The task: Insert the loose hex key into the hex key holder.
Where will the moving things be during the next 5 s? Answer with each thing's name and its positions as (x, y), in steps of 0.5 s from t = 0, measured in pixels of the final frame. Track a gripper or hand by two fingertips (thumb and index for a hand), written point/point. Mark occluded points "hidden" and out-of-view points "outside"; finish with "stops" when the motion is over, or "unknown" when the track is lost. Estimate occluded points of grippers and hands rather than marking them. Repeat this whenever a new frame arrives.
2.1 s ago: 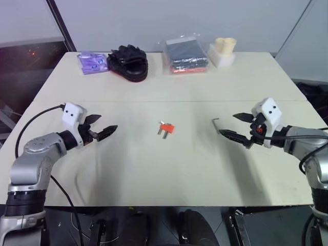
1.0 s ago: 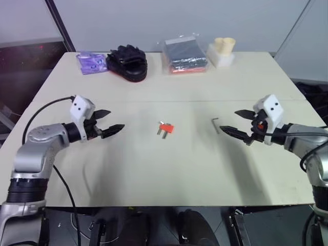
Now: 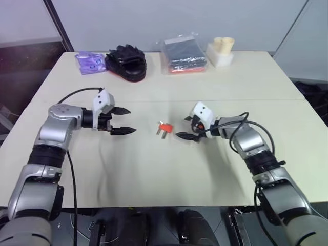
orange hex key holder with keys: (166, 129) (166, 129) (165, 128) (170, 119) (180, 93) (178, 85) (174, 83) (173, 85) (173, 87) stops
left gripper: (137, 130)/(131, 112) (134, 132)/(128, 114) (135, 131)/(127, 113) (136, 126)/(127, 109) (145, 103)/(136, 89) (161, 93)/(152, 82) (174, 93)/(167, 81) (179, 89)/(172, 77) (177, 86)/(173, 79) (179, 91)/(172, 81) (179, 92)/(172, 82)
right gripper: (175, 134)/(184, 119) (166, 136)/(175, 121) (166, 132)/(172, 124) (172, 123)/(177, 116) (184, 97)/(187, 88) (183, 89)/(184, 78) (180, 88)/(181, 76) (179, 91)/(180, 78) (178, 92)/(179, 80) stops

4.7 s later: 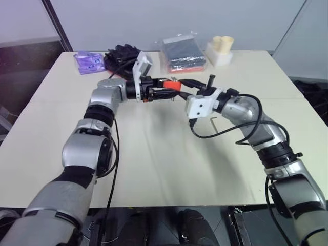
orange hex key holder with keys: (172, 87) (172, 88) (172, 88) (165, 104) (166, 114) (167, 115) (166, 114) (165, 101) (171, 84) (180, 74) (180, 69)
silver L-shaped hex key: (215, 125) (215, 125) (215, 125) (215, 125) (215, 125) (215, 125) (213, 123) (213, 86) (208, 42) (194, 31) (189, 39)
left gripper: (180, 93)/(172, 81) (178, 92)/(172, 83) (176, 91)/(172, 85) (169, 106)/(166, 101) (170, 117)/(167, 111) (171, 118)/(168, 113) (170, 116)/(167, 111) (169, 104)/(167, 99) (175, 87)/(172, 82) (185, 76)/(181, 72) (186, 71)/(182, 67)
right gripper: (178, 92)/(178, 80) (177, 94)/(179, 77) (176, 95)/(181, 73) (200, 112)/(213, 96) (203, 120)/(214, 105) (200, 122)/(208, 106) (201, 121)/(206, 112) (207, 81)/(211, 78) (205, 34)/(209, 32) (191, 21)/(194, 19) (186, 29)/(189, 27)

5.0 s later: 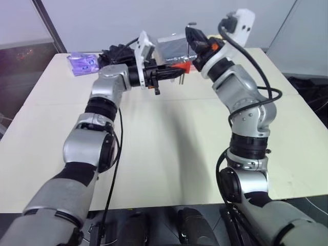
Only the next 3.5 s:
orange hex key holder with keys: (180, 69) (180, 68) (179, 68) (178, 67) (176, 61) (176, 58) (172, 70) (158, 113)
silver L-shaped hex key: (189, 39) (187, 41) (187, 40) (187, 42) (185, 52) (184, 59) (179, 71) (164, 115)
left gripper: (186, 71)/(182, 67) (185, 70)/(181, 66) (184, 70)/(181, 66) (183, 69)/(179, 65) (182, 62)/(178, 58) (182, 60)/(178, 56) (177, 71)/(173, 68) (163, 114)/(159, 111)
right gripper: (186, 29)/(189, 27) (183, 31)/(187, 29) (184, 30)/(188, 29) (185, 32)/(189, 31) (184, 44)/(188, 42) (181, 56)/(198, 52) (188, 83)/(204, 72) (185, 99)/(200, 84)
human hand: outside outside outside outside outside outside (313, 69)/(305, 76) (305, 67)/(297, 74)

